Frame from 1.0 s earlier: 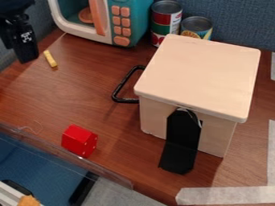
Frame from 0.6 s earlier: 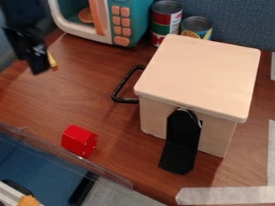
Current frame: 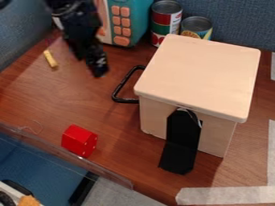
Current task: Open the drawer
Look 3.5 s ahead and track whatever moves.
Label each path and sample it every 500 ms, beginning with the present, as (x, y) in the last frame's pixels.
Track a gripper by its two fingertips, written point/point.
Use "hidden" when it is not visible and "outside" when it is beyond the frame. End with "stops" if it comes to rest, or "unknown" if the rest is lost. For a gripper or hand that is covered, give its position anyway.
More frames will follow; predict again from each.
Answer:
wooden drawer with red front and black handle: (192, 95) (192, 95) (192, 95) (190, 95) (181, 93) (167, 89) (152, 86) (141, 83)
black robot gripper: (100, 77)/(80, 59) (117, 77)/(96, 63) (123, 87)/(103, 78) (126, 93)/(111, 88) (116, 87)/(106, 84) (103, 80)/(91, 75) (91, 72)/(75, 67) (80, 66)/(63, 60)

